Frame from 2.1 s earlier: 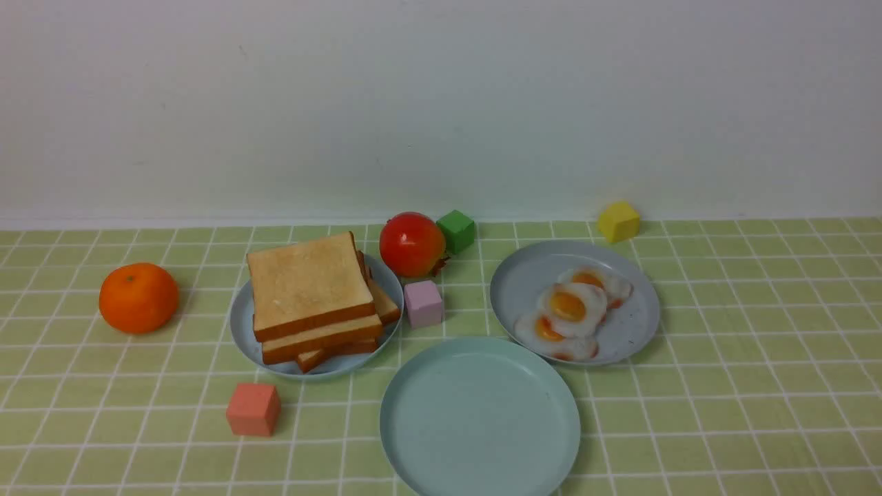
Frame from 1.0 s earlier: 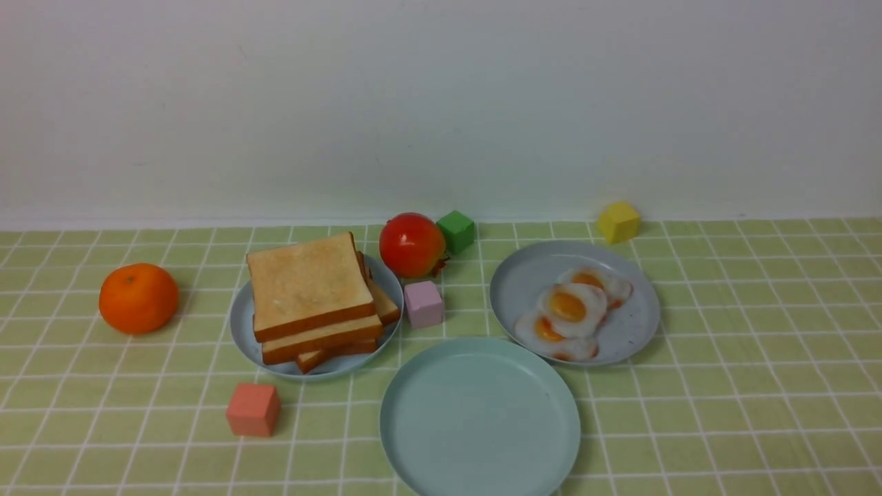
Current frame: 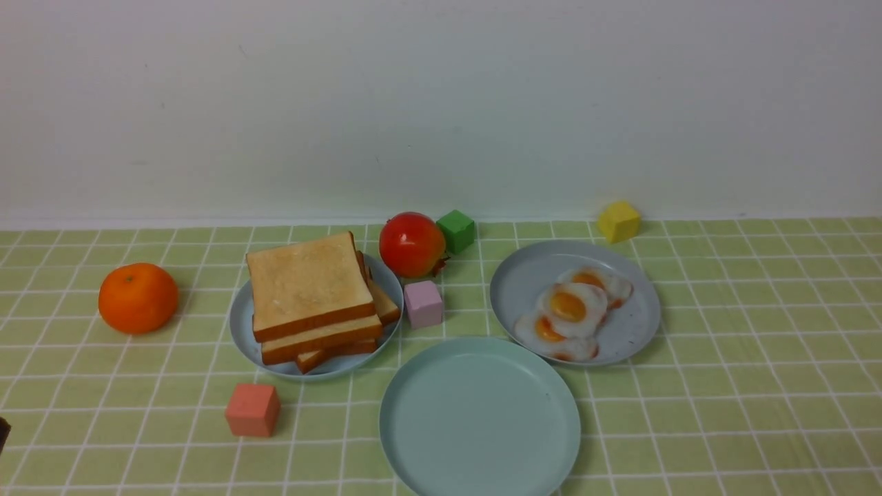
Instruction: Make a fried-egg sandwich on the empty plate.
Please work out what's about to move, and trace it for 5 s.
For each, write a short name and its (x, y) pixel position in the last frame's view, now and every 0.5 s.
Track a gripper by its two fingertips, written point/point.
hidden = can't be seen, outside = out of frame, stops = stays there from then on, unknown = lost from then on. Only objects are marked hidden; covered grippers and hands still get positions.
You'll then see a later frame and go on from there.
toast slice: (310, 285) (310, 285) (310, 285) (310, 285) (311, 286) (314, 289) (316, 291) (359, 324) (430, 376) (473, 408) (473, 408)
robot's left gripper: outside outside (52, 291)/(85, 268) (227, 279)/(254, 267) (230, 283)/(252, 271) (248, 300)/(268, 290) (267, 299)/(272, 296) (292, 268)/(293, 267) (426, 394)/(428, 394) (398, 420)/(434, 411) (397, 263)/(435, 265)
robot's right gripper: outside outside outside (786, 345)/(818, 346) (759, 310)/(790, 312) (746, 312)/(777, 315) (742, 312)/(772, 315) (741, 319)/(771, 322) (742, 301)/(773, 304) (732, 251)/(762, 260) (661, 274)/(686, 291)

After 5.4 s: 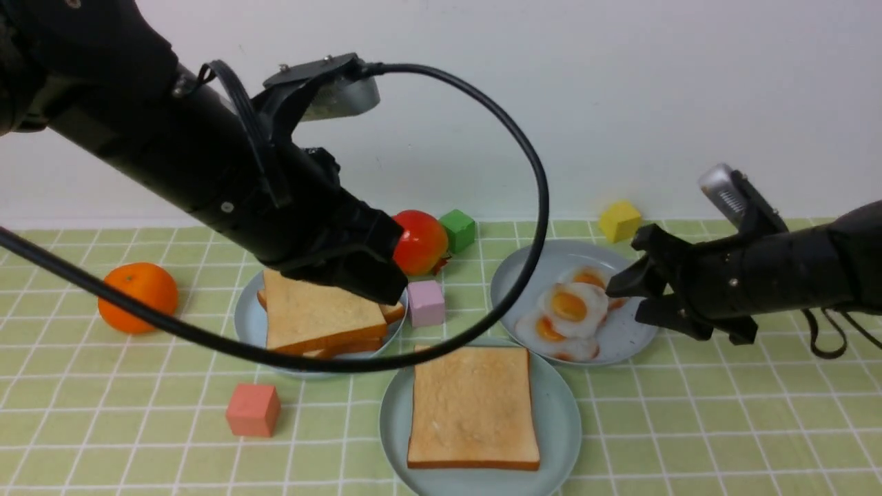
fried egg: (572, 309) (572, 309) (570, 307) (569, 302) (558, 285) (489, 361) (467, 397) stops
robot's left gripper: (394, 291)/(394, 291) (383, 298)/(383, 298) (380, 299)/(380, 299) (335, 298)/(335, 298) (201, 398)/(201, 398) (202, 392)/(202, 392) (212, 359)/(214, 359) (222, 351)/(222, 351) (241, 315)/(260, 301) (276, 332)/(292, 318) (279, 315)/(283, 312)
robot's right gripper: (610, 287)/(636, 311) (593, 291)/(617, 318) (593, 297)/(608, 317) (598, 311)/(601, 314) (603, 272)/(605, 274) (508, 372)/(511, 373) (488, 345)/(526, 357) (666, 230)/(709, 215) (697, 253)/(697, 253) (690, 252)/(690, 252) (687, 252)/(688, 250)

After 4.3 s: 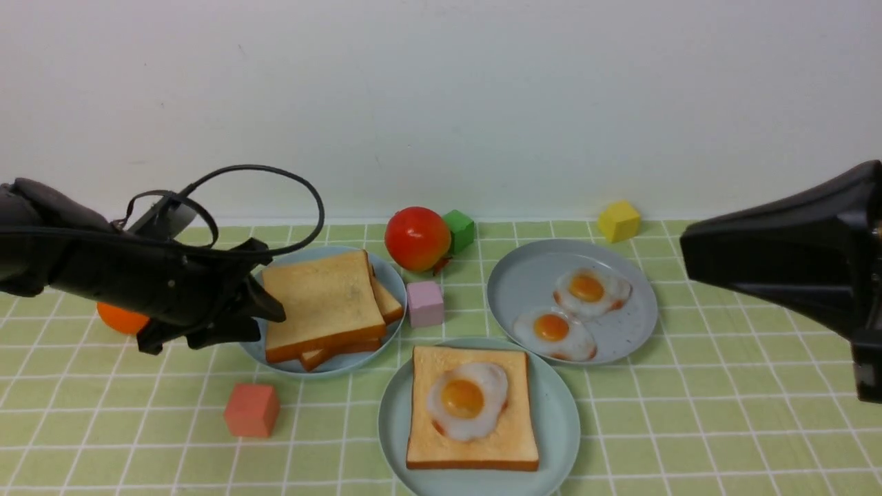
toast slice: (322, 306) (325, 294) (394, 327) (472, 382) (473, 393) stops
robot's left gripper: (259, 329)/(281, 312) (281, 330)/(288, 324) (347, 337)/(351, 334) (421, 401)/(427, 399) (402, 423)/(438, 415) (312, 393)/(360, 388) (179, 476)/(179, 476) outside outside outside outside
robot's right gripper: (690, 252)/(690, 252) (690, 251)/(690, 250) (686, 254)/(688, 252) (684, 276)/(686, 272) (699, 287)/(704, 279) (825, 397)/(833, 385) (874, 494)/outside stops

